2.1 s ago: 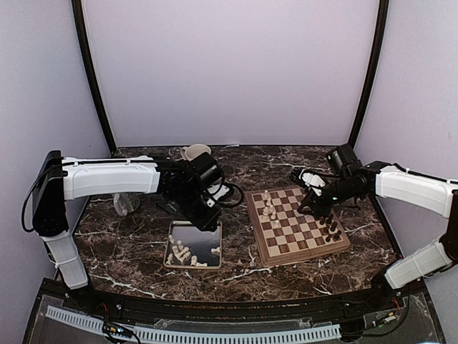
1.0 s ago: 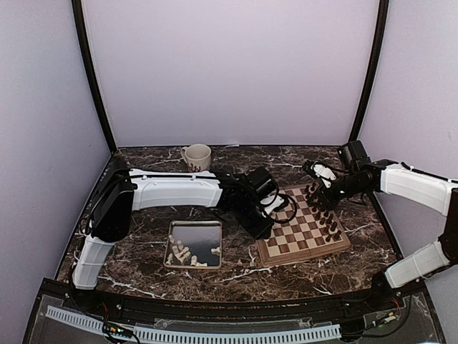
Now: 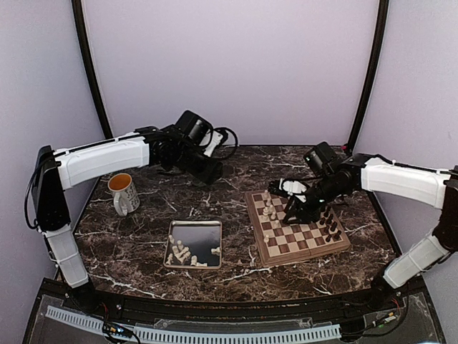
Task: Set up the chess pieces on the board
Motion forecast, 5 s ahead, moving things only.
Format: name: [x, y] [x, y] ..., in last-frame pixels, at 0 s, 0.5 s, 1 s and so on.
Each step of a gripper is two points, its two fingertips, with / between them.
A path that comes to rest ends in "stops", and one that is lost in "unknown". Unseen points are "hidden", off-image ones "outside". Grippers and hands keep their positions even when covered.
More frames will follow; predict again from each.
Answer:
white pawn: [266, 239] [266, 239] [266, 238] [270, 234] [277, 228] stops
robot's left gripper: [209, 168]/[223, 176] [189, 155]/[204, 162] [190, 156]/[206, 163] [192, 159]/[207, 165] [193, 159]/[207, 165] [193, 160]/[208, 166] [195, 161]/[209, 168] [195, 162]/[210, 169] [195, 164]/[210, 171] [192, 192]/[205, 197] [171, 226]/[184, 232]
robot's right gripper: [284, 222]/[285, 212] [267, 237]/[268, 227] [268, 239]/[268, 234] [269, 236]/[269, 234] [280, 226]/[280, 223] [280, 228]/[280, 226] [279, 229]/[280, 226] [279, 230]/[280, 227] [281, 231]/[282, 225] [301, 218]/[303, 212] [299, 217]/[302, 210]

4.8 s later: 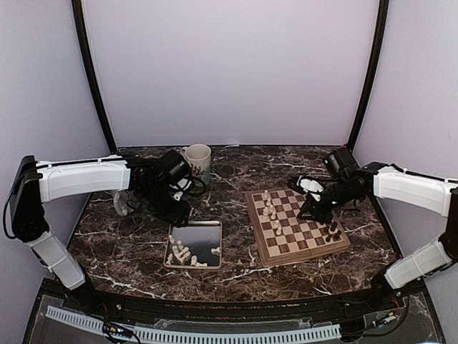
white chess piece: [180, 244] [180, 244] hidden [182, 244] [182, 243] [196, 240] [222, 228] [246, 196] [253, 193] [256, 195] hidden
robot's left gripper: [174, 219]/[186, 224] [173, 239]/[184, 245] [177, 242]/[183, 245] [182, 238]/[185, 240] [182, 238]/[186, 241] [194, 236]/[197, 238] [219, 225]/[222, 227] [244, 191]/[246, 193] [250, 190]/[253, 192] [254, 193]/[256, 195] [255, 193]/[259, 196]

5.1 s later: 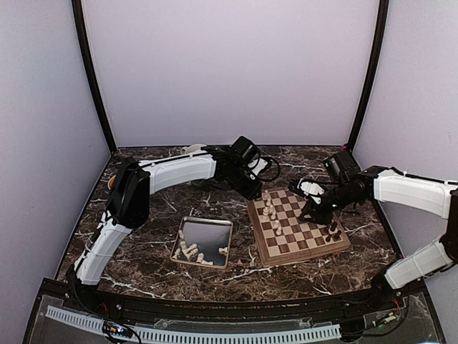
white chess piece: [183, 246] [183, 246] [183, 246] [183, 246] [183, 246] [183, 247] [190, 244] [214, 234] [238, 225] [269, 229] [273, 239]
robot's left gripper: [255, 193]/[260, 197] [253, 191]/[260, 197] [229, 185]/[238, 191] [198, 224]/[205, 229] [182, 237]/[189, 241] [181, 241]/[187, 244] [184, 240]/[186, 242] [197, 231]/[198, 232] [220, 227]/[222, 228] [268, 224]/[269, 226] [272, 237]/[274, 241]
robot's right gripper: [300, 219]/[303, 212] [300, 219]/[303, 212] [300, 219]/[303, 212] [300, 220]/[303, 213] [289, 209]/[291, 202] [290, 214]/[292, 207] [292, 220]/[294, 213] [293, 220]/[295, 213] [298, 213]/[301, 206] [307, 206]/[310, 200] [307, 206]/[311, 200]

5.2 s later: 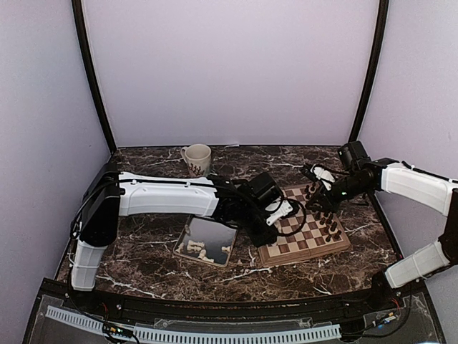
white chess piece: [273, 242] [274, 241] [274, 241] [274, 241] [269, 227] [263, 210] [260, 199] stops
robot's left gripper: [270, 235]/[274, 242] [253, 209]/[261, 220] [208, 189]/[218, 196] [211, 191]/[221, 198] [211, 191]/[221, 198] [208, 190]/[218, 196] stops
robot's right gripper: [307, 206]/[310, 201] [298, 216]/[299, 208] [280, 239]/[280, 230] [275, 246]/[275, 237] [270, 233]/[270, 228] [264, 193]/[265, 189] [260, 198]/[262, 195] [261, 203]/[262, 200] [261, 202]/[263, 199] [260, 204]/[263, 199] [271, 185]/[275, 178]

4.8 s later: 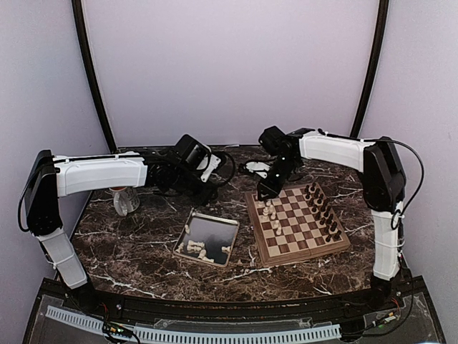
white pawn: [226, 249] [226, 249] [226, 249] [226, 249] hidden hidden hidden [233, 228] [242, 225] [246, 224] hidden
robot's left gripper: [207, 190]/[216, 197] [206, 201]/[215, 208] [214, 239]/[220, 248] [222, 244]/[225, 253] [225, 245]/[227, 253] [225, 247]/[227, 252] [222, 251]/[223, 253] [223, 242]/[224, 243] [238, 229]/[239, 229] stops
robot's right gripper: [260, 199]/[264, 193] [291, 202]/[294, 195] [288, 203]/[290, 196] [288, 203]/[291, 196] [289, 204]/[291, 196] [289, 204]/[291, 197] [288, 206]/[291, 198] [288, 208]/[289, 201] [266, 222]/[265, 209] [251, 230]/[248, 215] [245, 230]/[243, 221]

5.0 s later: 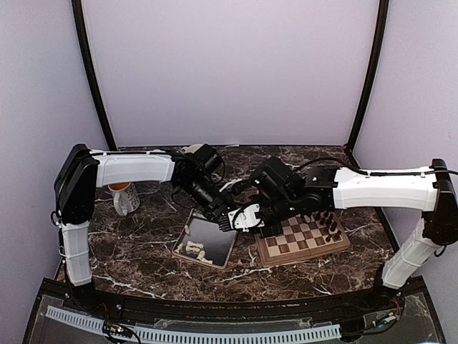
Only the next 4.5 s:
white pawn: hidden [248, 221] [262, 203] hidden hidden hidden hidden hidden hidden [281, 242]
robot's left gripper: [241, 228]/[242, 227] [235, 220]/[239, 220] [254, 194]/[258, 204] [263, 194]/[265, 200] [267, 198]/[267, 200] [275, 193]/[276, 195] [270, 205]/[271, 207] [274, 223]/[275, 225] [285, 230]/[285, 233] [285, 238]/[286, 241]
robot's right gripper: [245, 230]/[243, 221] [252, 223]/[252, 217] [266, 208]/[265, 204] [266, 207]/[265, 204] [267, 207]/[266, 203] [289, 205]/[290, 194] [308, 201]/[313, 191] stops

